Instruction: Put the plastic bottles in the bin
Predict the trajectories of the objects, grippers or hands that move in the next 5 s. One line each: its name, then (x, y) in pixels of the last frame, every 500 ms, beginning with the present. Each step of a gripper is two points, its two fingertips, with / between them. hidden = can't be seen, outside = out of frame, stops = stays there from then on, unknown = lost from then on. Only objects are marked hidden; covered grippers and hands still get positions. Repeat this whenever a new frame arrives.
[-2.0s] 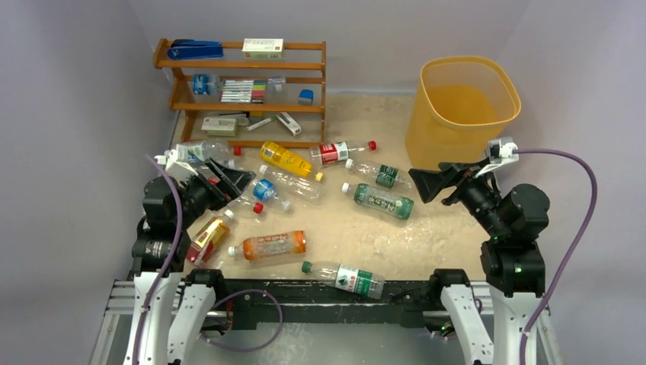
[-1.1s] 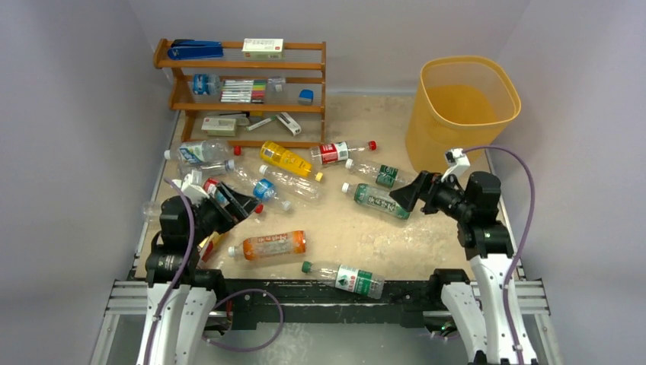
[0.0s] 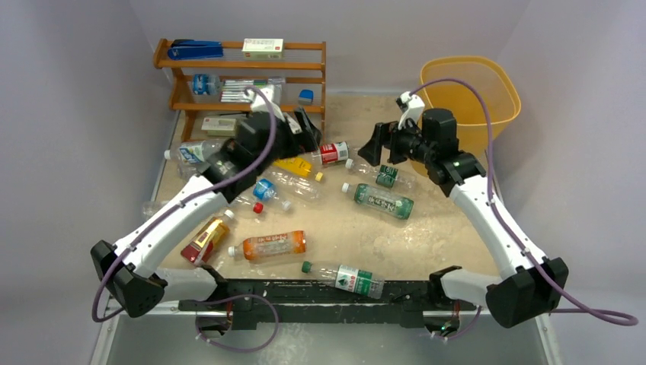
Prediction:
green tea bottle with white cap: (380, 200) (380, 200) (378, 204) (374, 211) (373, 194) (387, 131) (460, 61) (469, 57) hidden hidden hidden
robot's left gripper: (292, 139)/(321, 133) (280, 197)/(308, 192) (267, 207)/(295, 200) (264, 211)/(290, 203) (262, 213)/(288, 205) (260, 213)/(286, 205) (260, 214)/(285, 205) (262, 213)/(289, 206) (262, 197)/(293, 191) (248, 202)/(278, 193) (238, 213)/(267, 202)
robot's right gripper: (359, 152)/(383, 145) (367, 184)/(394, 179) (364, 193)/(390, 187) (350, 204)/(374, 196) (353, 210)/(369, 205) (372, 108)/(392, 105) (455, 40)/(478, 45) (454, 42)/(480, 52) (458, 65)/(491, 74) (403, 142)/(429, 141) (334, 176)/(355, 167)

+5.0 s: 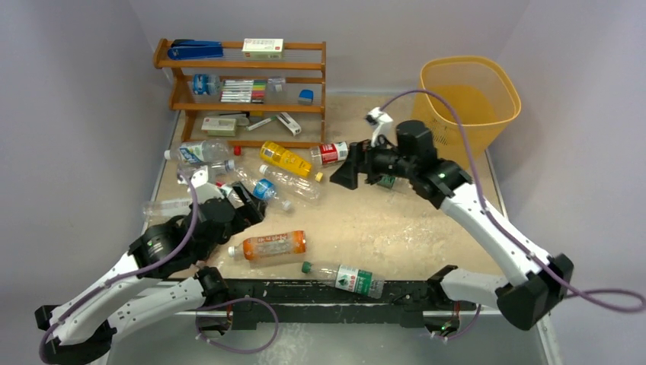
orange-label bottle: (270, 245) (270, 245) (270, 245) (270, 245) (270, 245) (269, 243) (268, 236) (268, 228) (301, 165) (369, 67) (430, 46)
robot's left gripper: (237, 214)/(265, 202) (235, 217)/(265, 204) (240, 217)/(268, 205) (232, 214)/(258, 200) (226, 213)/(251, 197) (224, 213)/(246, 197) (224, 214)/(246, 198) (227, 212)/(251, 196) (227, 207)/(250, 191) stops
robot's right gripper: (331, 177)/(352, 168) (333, 190)/(355, 180) (340, 202)/(364, 196) (314, 227)/(332, 212) (288, 246)/(303, 222) (283, 253)/(294, 226) (285, 256)/(293, 229) (290, 249)/(295, 231) (309, 206)/(322, 189) (368, 113)/(390, 104) (430, 76)/(453, 77)

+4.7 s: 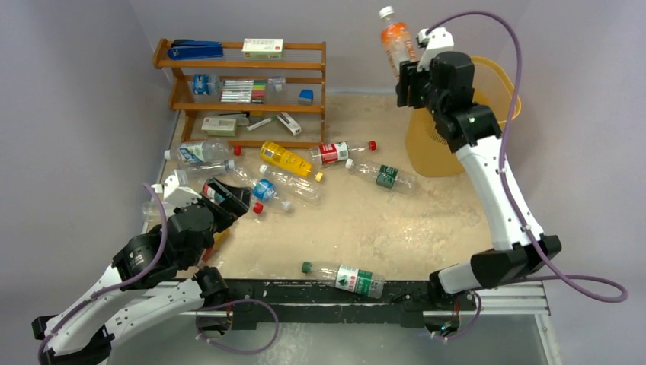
orange-label bottle: (401, 50) (450, 43) (448, 85) (444, 116) stops
green-capped bottle with green and white label: (345, 278) (345, 278) (345, 278) (345, 278) (345, 278) (345, 278) (345, 278) (346, 278) (347, 272) (347, 251) (346, 230)
robot's left gripper: (227, 205)/(251, 189) (234, 205)/(258, 190) (244, 206)/(269, 192) (255, 207)/(283, 195) (284, 216)/(312, 210) (307, 232)/(336, 234) (332, 245)/(358, 260) (344, 253)/(364, 279) (344, 259)/(363, 285) (346, 262)/(359, 277) (341, 234)/(357, 247)
robot's right gripper: (400, 87)/(423, 83) (444, 73)/(465, 75) (446, 82)/(474, 88) (443, 83)/(475, 88) (405, 117)/(434, 116) (403, 126)/(432, 125) (403, 127)/(432, 126) (401, 128)/(429, 126) (399, 130)/(426, 128) (398, 132)/(425, 130) (394, 139)/(420, 137)

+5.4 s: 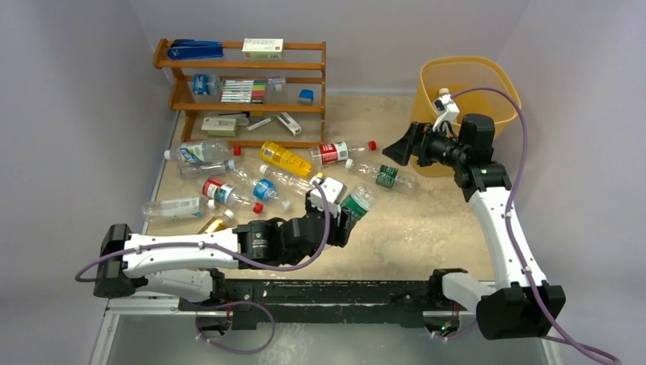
green-capped bottle with green and white label: (346, 215) (342, 212) (338, 209) (338, 208) (340, 198) (374, 143) (462, 75) (472, 96) hidden hidden hidden
robot's left gripper: (336, 210)/(354, 220) (334, 207)/(352, 216) (327, 204)/(346, 212) (328, 203)/(346, 210) (321, 201)/(346, 211) (298, 193)/(327, 199) (296, 196)/(326, 202) (296, 196)/(327, 203) (299, 198)/(329, 205) (300, 200)/(331, 207) (295, 203)/(325, 209)
robot's right gripper: (384, 150)/(405, 148) (364, 163)/(379, 158) (351, 177)/(364, 169) (337, 185)/(349, 176) (338, 184)/(347, 178) (373, 119)/(391, 117) (490, 33)/(515, 41) (483, 49)/(515, 63) (470, 63)/(500, 74) (399, 90)/(428, 88) (365, 124)/(393, 117)

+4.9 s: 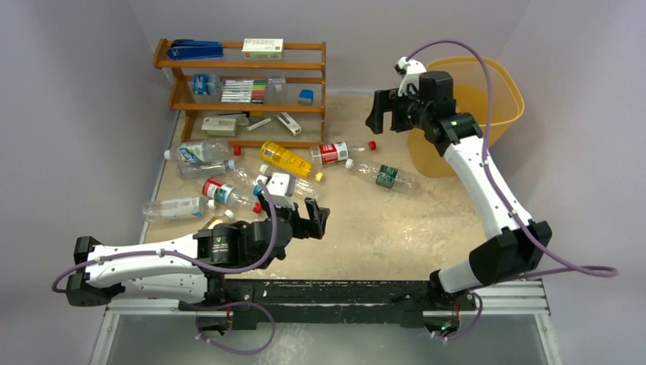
clear bottle with dark green label: (384, 175) (384, 175) (384, 175) (384, 184) (378, 188) (372, 188) (377, 154) (417, 103) (442, 84) (453, 81) (445, 96)
robot's left gripper: (298, 203)/(328, 209) (289, 207)/(318, 210) (287, 208)/(316, 211) (287, 210)/(317, 213) stops
robot's right gripper: (368, 121)/(396, 115) (357, 140)/(383, 134) (355, 153)/(379, 147) (353, 178)/(376, 171) (346, 187)/(360, 182) (346, 174)/(357, 170) (348, 127)/(360, 123) (401, 54)/(415, 53) (474, 25)/(487, 29) (468, 21)/(480, 28) (458, 34)/(479, 44)

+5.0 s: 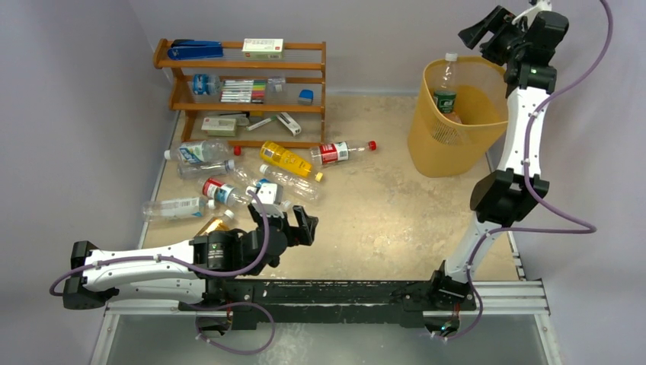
clear bottle with dark green label: (445, 96) (446, 96) (445, 97) (442, 101) (441, 103) (440, 106) (440, 111) (441, 118) (445, 128) (447, 132) hidden
yellow bin: (464, 115) (464, 115) (464, 115) (459, 117) (458, 117) (457, 117) (450, 119) (442, 122) (453, 125) (458, 127) (458, 127)
robot's right gripper: (460, 32)/(480, 43) (424, 71)/(447, 75) (425, 79)/(445, 81) (421, 86)/(445, 88) (417, 84)/(442, 86) (417, 101)/(433, 102) (425, 92)/(427, 92) (423, 90)/(425, 90) (414, 103)/(431, 104) (402, 81)/(434, 81) (338, 106)/(364, 103)

